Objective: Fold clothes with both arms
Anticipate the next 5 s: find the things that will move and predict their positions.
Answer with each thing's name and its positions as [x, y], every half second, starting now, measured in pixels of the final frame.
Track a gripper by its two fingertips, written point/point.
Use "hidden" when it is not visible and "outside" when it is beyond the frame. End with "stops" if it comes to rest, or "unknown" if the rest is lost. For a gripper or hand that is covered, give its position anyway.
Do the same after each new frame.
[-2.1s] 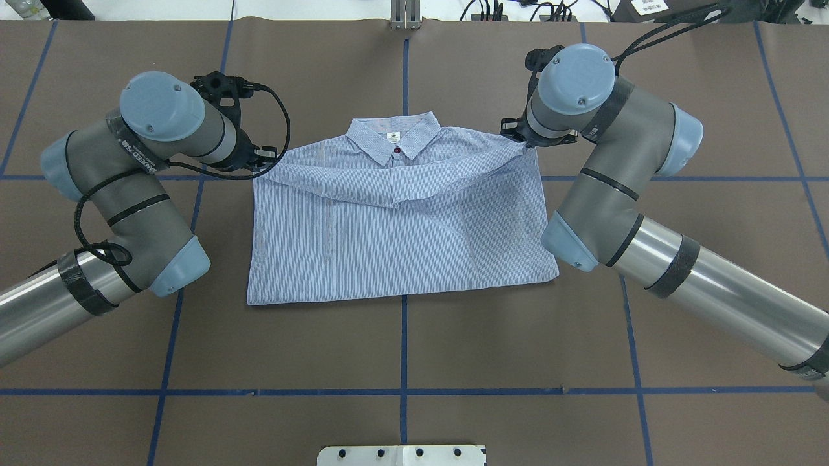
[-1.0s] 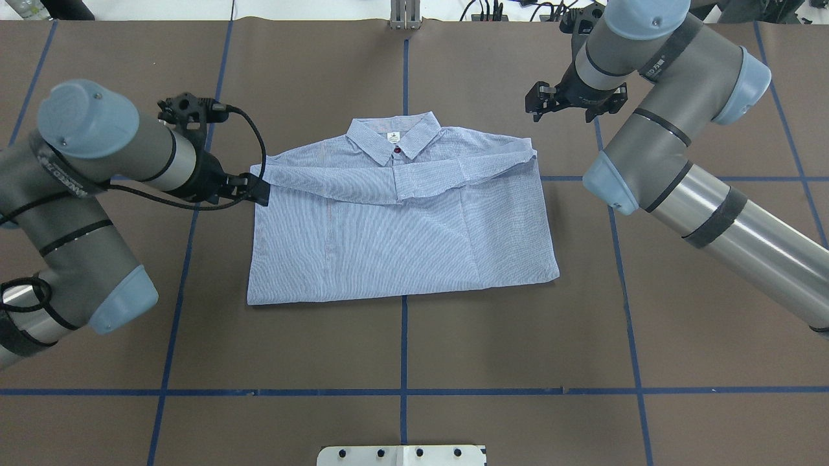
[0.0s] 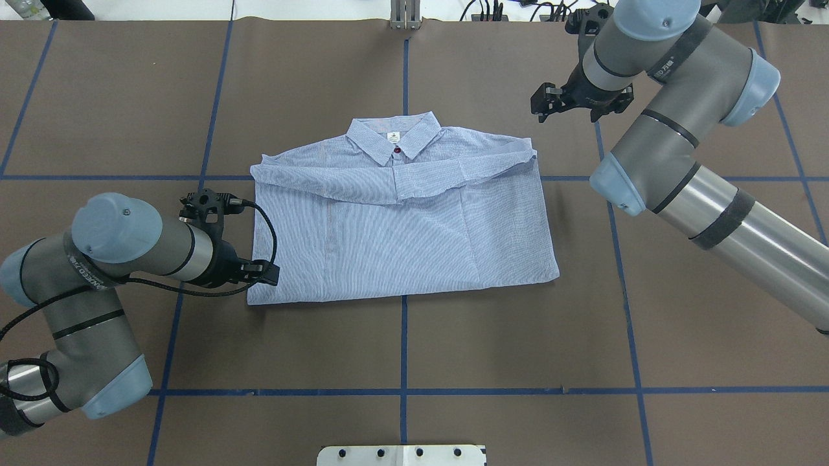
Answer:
light blue striped shirt: [402, 217] [402, 217] [401, 217] [391, 219] [367, 212] [345, 194] [336, 181] stops
robot's left gripper: [238, 277]/[277, 279] [247, 286]/[279, 289] [262, 290]/[271, 291] [242, 286]/[242, 286] [197, 206]/[197, 206] [211, 111]/[211, 111] [235, 57]/[236, 57] [227, 66]/[251, 69] [217, 82]/[260, 88] [216, 86]/[259, 91] [213, 89]/[255, 95]
robot's right gripper: [541, 118]/[589, 118] [542, 119]/[589, 118] [543, 119]/[590, 119] [544, 120]/[591, 119] [543, 121]/[590, 120] [541, 120]/[589, 120] [532, 120]/[580, 121] [461, 149]/[508, 160] [423, 198]/[465, 223] [422, 236]/[456, 259] [425, 249]/[454, 268]

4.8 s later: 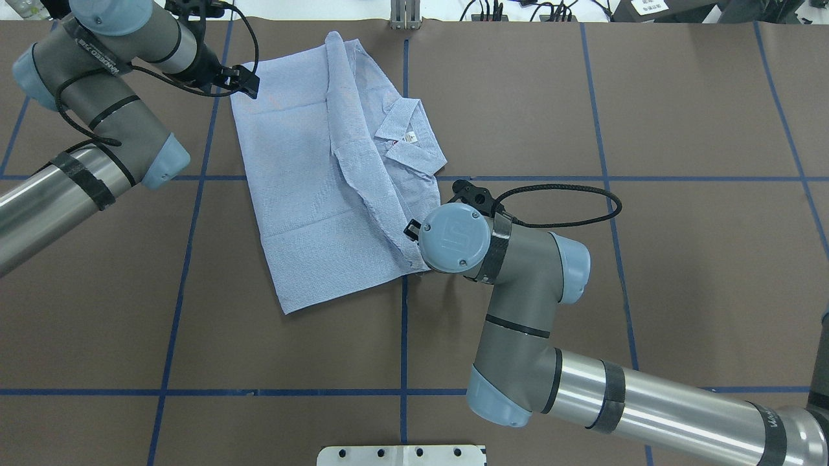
light blue striped shirt: [335, 176] [335, 176] [335, 176] [335, 176] [335, 176] [345, 184] [369, 223] [380, 240] stops
robot's left gripper: [213, 89]/[255, 94] [213, 89]/[255, 95] [212, 89]/[254, 95] [212, 89]/[253, 95] [213, 88]/[255, 94] [213, 88]/[255, 94] [209, 91]/[251, 97] [209, 91]/[251, 97] [211, 90]/[253, 95] [189, 97]/[229, 107] [158, 87]/[197, 100]
robot's right gripper: [426, 245]/[455, 265] [425, 254]/[453, 272] [429, 257]/[448, 270] [433, 255]/[450, 265] [437, 257]/[438, 258] [450, 259]/[451, 259] [466, 318]/[467, 318] [469, 340]/[470, 341] [448, 260]/[483, 272] [403, 192]/[452, 199] [366, 200]/[412, 198]

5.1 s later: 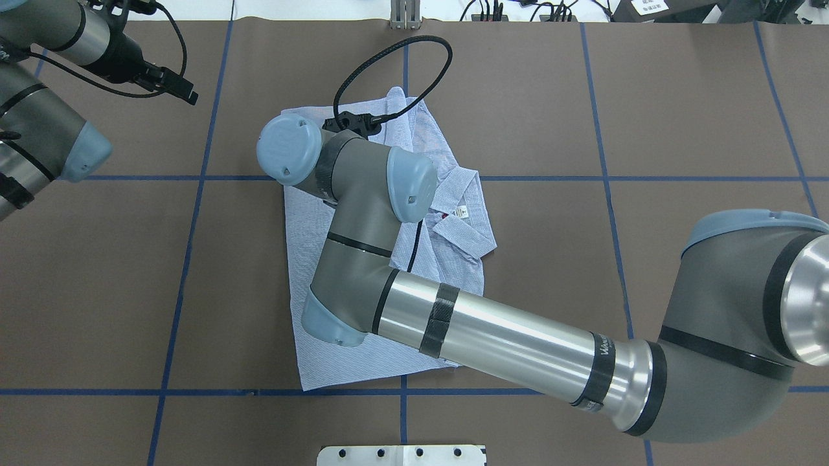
robot's left gripper: [157, 87]/[196, 100] [156, 88]/[194, 101] [157, 89]/[195, 102] [158, 89]/[196, 102] [158, 89]/[197, 102] [159, 94]/[199, 102] [191, 175]/[233, 174] [243, 276]/[289, 265] [272, 353]/[319, 338] [286, 378]/[321, 367] [290, 389]/[320, 380]
robot's right gripper: [365, 207]/[410, 202] [374, 232]/[416, 220] [390, 233]/[429, 216] [434, 213]/[472, 191] [544, 188]/[586, 159] [522, 179]/[571, 161] [512, 196]/[566, 201] [504, 236]/[555, 251] [501, 244]/[551, 260] stops

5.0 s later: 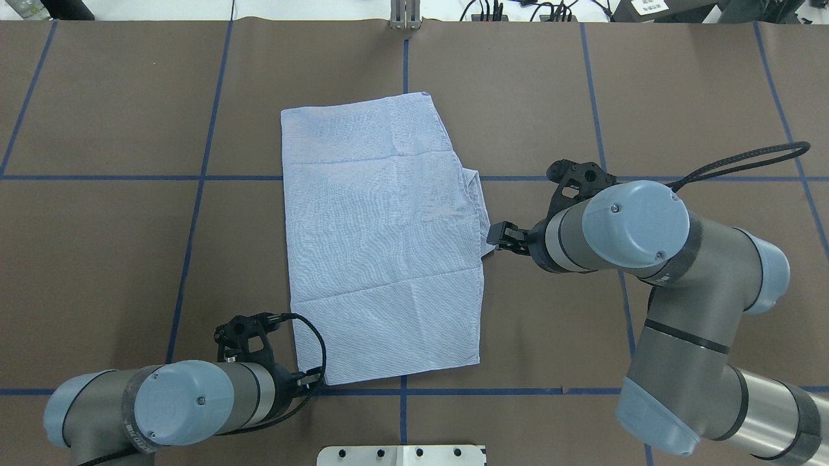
robot's left gripper: [290, 388]/[320, 380] [299, 388]/[323, 382] [302, 388]/[321, 382] [312, 382]/[312, 382] stops
robot's right gripper: [500, 245]/[551, 261] [500, 245]/[551, 261] [501, 245]/[552, 260] [499, 248]/[551, 264] [480, 278]/[527, 303] [462, 320]/[496, 354] [451, 333]/[480, 366] [447, 338]/[474, 370] [446, 340]/[471, 369] [448, 346]/[461, 361] [453, 351]/[454, 351]

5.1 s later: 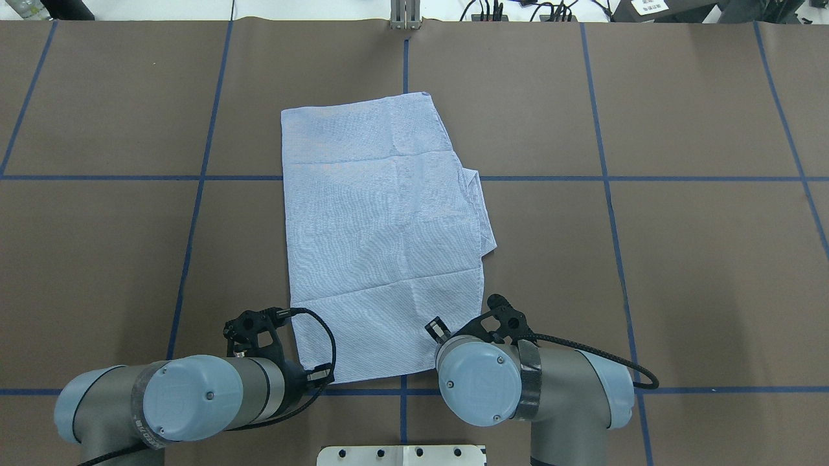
light blue striped shirt: [381, 243] [386, 266] [392, 288] [394, 292] [388, 260] [385, 245] [384, 238] [383, 232] stops
robot's left gripper: [316, 380]/[316, 380] [322, 379]/[322, 379] [318, 397]/[318, 397] [299, 383]/[299, 383] [292, 252]/[293, 252] [289, 194]/[289, 194] [307, 171]/[308, 171] [303, 162]/[304, 162] [272, 136]/[302, 138] [183, 109]/[230, 122] outside/[44, 111]
robot's right gripper: [452, 348]/[453, 349] [450, 335]/[450, 335] [468, 361]/[469, 362] [485, 362]/[485, 363] [456, 257]/[456, 258] [431, 191]/[432, 192] [432, 175]/[432, 176] [441, 172]/[444, 174] [440, 133]/[477, 148] [524, 96]/[575, 104] [723, 111]/[776, 102]

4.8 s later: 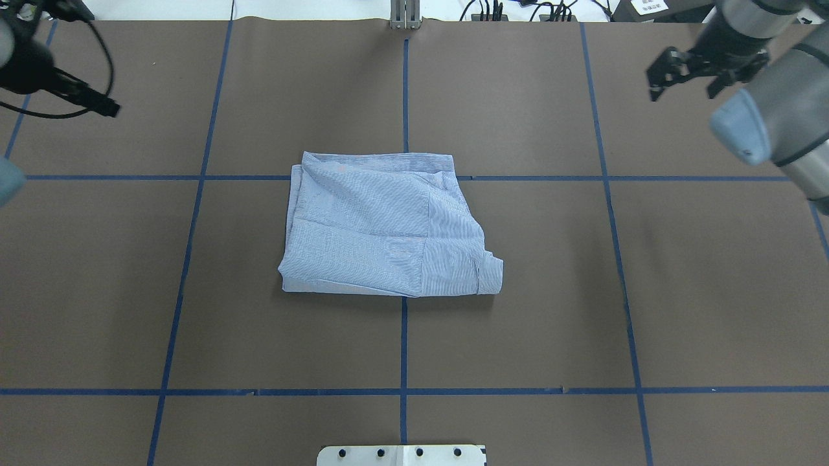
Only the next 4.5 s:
robot's left gripper: [71, 87]/[117, 112] outside outside outside outside outside outside stops
robot's right gripper: [651, 97]/[704, 95] outside outside outside outside stops

